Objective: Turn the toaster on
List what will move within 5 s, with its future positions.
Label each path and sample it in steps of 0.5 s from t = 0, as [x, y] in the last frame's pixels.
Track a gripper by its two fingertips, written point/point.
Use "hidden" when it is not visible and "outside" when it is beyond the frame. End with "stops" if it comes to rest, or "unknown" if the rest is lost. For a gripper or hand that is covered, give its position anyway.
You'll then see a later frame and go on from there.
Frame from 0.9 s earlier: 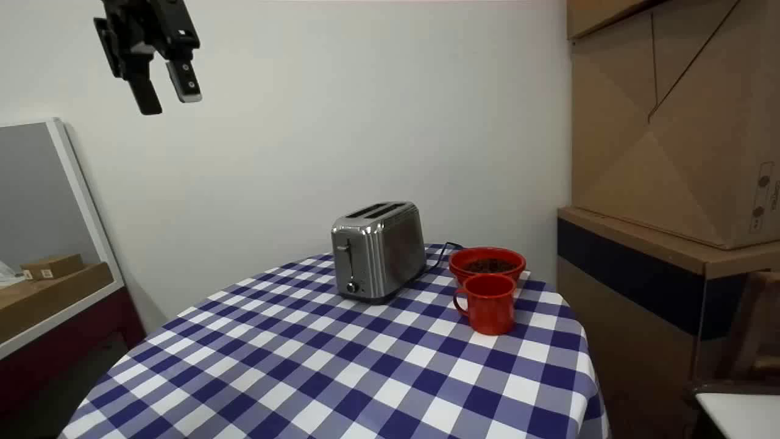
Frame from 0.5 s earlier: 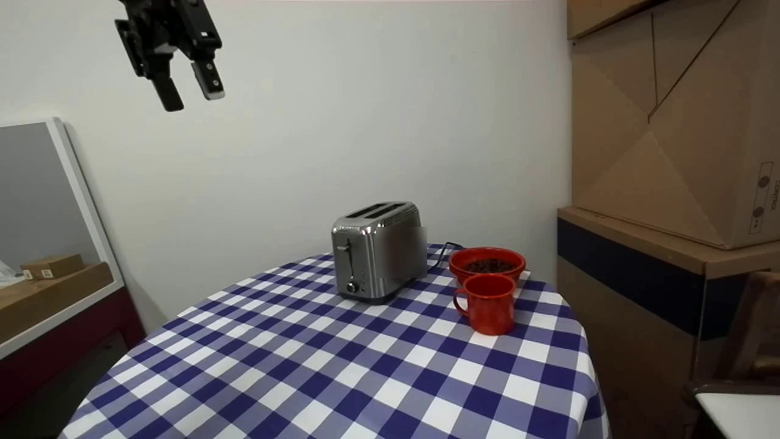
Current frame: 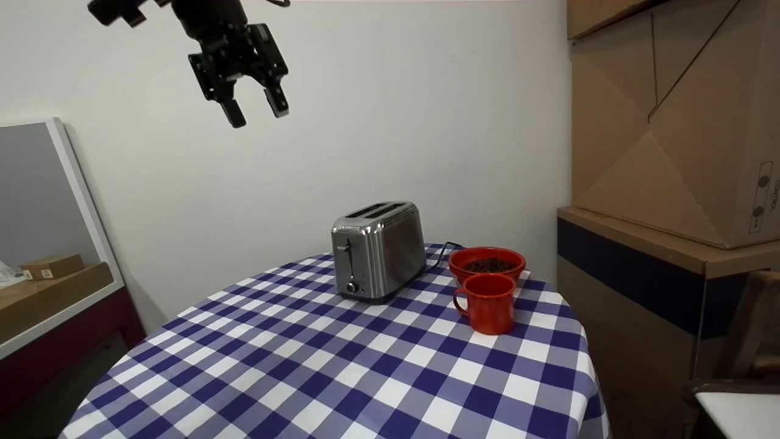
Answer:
toaster lever: [342, 246] [342, 246] [342, 246] [342, 246] [344, 249] [345, 253] [347, 263] [348, 272] stops
gripper: [284, 117]/[245, 128] [320, 163]/[300, 166] [333, 195]/[332, 195] [338, 217]/[338, 217] [347, 232]/[347, 232] [347, 252]/[346, 252] [349, 263]/[349, 263] [351, 274]/[351, 274] [349, 272]/[349, 272] [342, 244]/[342, 244] [304, 211]/[304, 212]

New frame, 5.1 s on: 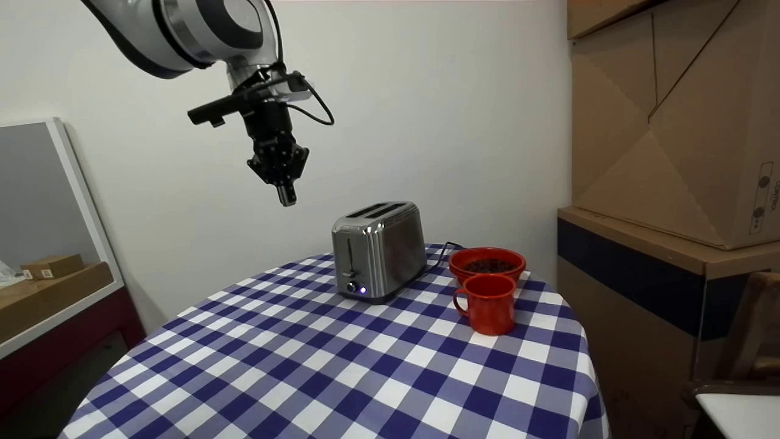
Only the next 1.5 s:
gripper: [293, 207]/[292, 207] [263, 194]/[249, 196] [252, 180]/[216, 187] [240, 174]/[197, 182]

